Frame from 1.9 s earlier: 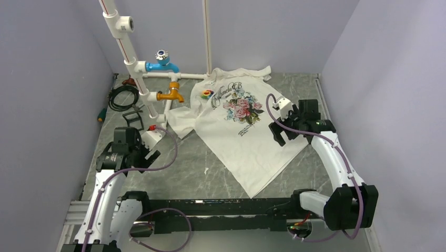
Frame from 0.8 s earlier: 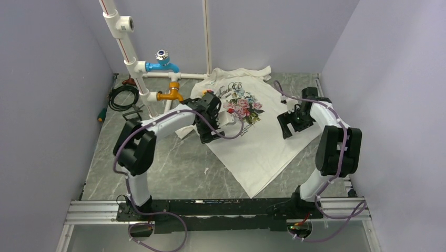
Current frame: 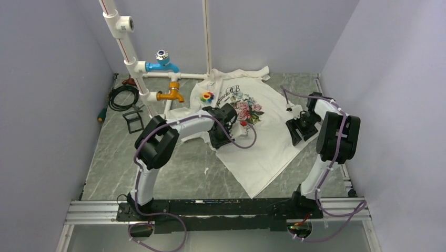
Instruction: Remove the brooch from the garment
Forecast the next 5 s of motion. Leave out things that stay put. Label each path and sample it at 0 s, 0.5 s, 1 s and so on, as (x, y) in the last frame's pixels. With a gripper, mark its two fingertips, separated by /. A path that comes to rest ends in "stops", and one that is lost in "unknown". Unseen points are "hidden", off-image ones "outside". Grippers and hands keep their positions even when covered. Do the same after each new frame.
white floral T-shirt: (245, 125) (254, 133) (254, 133) (255, 132) (253, 135) (252, 136) (252, 136) (252, 141) stops
rainbow flower brooch: (207, 97) (208, 115) hidden hidden (210, 139) hidden hidden (215, 158) (210, 162) stops
robot's left gripper: (217, 145)/(218, 149) (231, 162)/(231, 171) (204, 125)/(208, 140) (195, 146)/(195, 149) (201, 181)/(201, 181) (201, 148)/(201, 157) (202, 153)/(202, 158) (199, 176)/(198, 180) (195, 158)/(196, 166) (205, 153)/(206, 159) (207, 158)/(209, 166)
robot's right gripper: (294, 145)/(304, 140) (307, 150)/(317, 146) (287, 144)/(296, 138) (295, 146)/(304, 140) (297, 138)/(307, 128) (291, 153)/(298, 144) (295, 163)/(301, 156) (309, 168)/(314, 158) (309, 155)/(312, 145) (273, 134)/(279, 127) (263, 132)/(269, 129)

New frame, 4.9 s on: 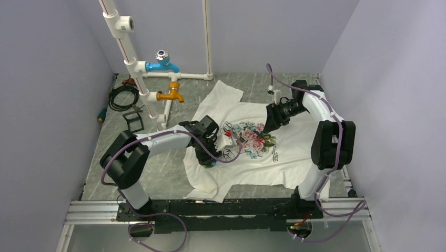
rainbow flower brooch: (210, 162) (210, 162) (211, 160) (212, 156) (212, 155) (213, 154) (213, 153) stops
white pipe frame with blue and orange taps: (155, 72) (155, 72) (155, 72) (155, 72) (155, 72) (155, 72) (155, 72) (156, 71) (157, 70) (157, 70) (146, 78)
robot's left gripper: (207, 158)/(209, 165) (206, 159)/(209, 171) (207, 159)/(207, 159) (208, 155)/(208, 155) (207, 155)/(207, 155) (209, 151)/(209, 151) (211, 151)/(211, 151) (215, 149)/(215, 149) (215, 150)/(215, 150) (215, 149)/(215, 149) (209, 148)/(214, 155)
robot's right gripper: (263, 132)/(269, 129) (258, 134)/(264, 131) (258, 135)/(263, 132) (257, 136)/(263, 133) (253, 137)/(259, 135) (242, 144)/(245, 137) (233, 157)/(234, 147) (225, 160)/(224, 150) (220, 155)/(220, 147) (220, 151)/(220, 151) (220, 153)/(220, 152)

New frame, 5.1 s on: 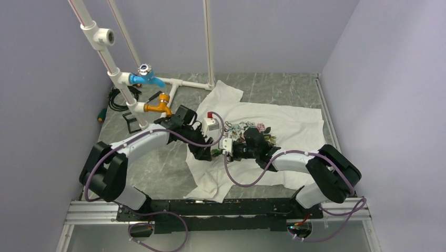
white pipe frame with blue and orange taps: (141, 81) (152, 79) stops
robot's left gripper: (207, 149)/(212, 159) (214, 148)/(216, 160) (210, 148)/(211, 164) (206, 140)/(208, 161) (202, 152)/(203, 165) (210, 152)/(210, 155) (216, 152)/(216, 152) (214, 158)/(214, 158) (214, 153)/(214, 153) stops
robot's right gripper: (219, 153)/(219, 152) (221, 153)/(221, 153) (222, 153)/(222, 153) (222, 153)/(222, 153) (218, 151)/(218, 151) (219, 152)/(219, 152) (223, 155)/(223, 149) (225, 159)/(225, 153) (225, 160)/(226, 153) (220, 157)/(222, 147) (219, 158)/(220, 146)

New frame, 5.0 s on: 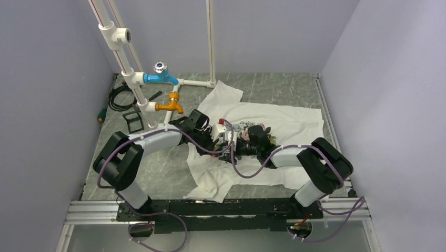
robot's left gripper: (213, 154)/(213, 154) (215, 156)/(215, 156) (213, 155)/(213, 155) (213, 154)/(213, 154) (215, 154)/(215, 154) (215, 154)/(215, 154) (213, 151)/(214, 155) (207, 150)/(212, 160) (211, 158)/(214, 164) (216, 157)/(216, 157) (214, 152)/(217, 157)
robot's right gripper: (219, 158)/(220, 145) (223, 154)/(225, 142) (221, 157)/(223, 147) (219, 157)/(221, 146) (223, 157)/(226, 146) (221, 155)/(223, 148) (222, 154)/(222, 154) stops

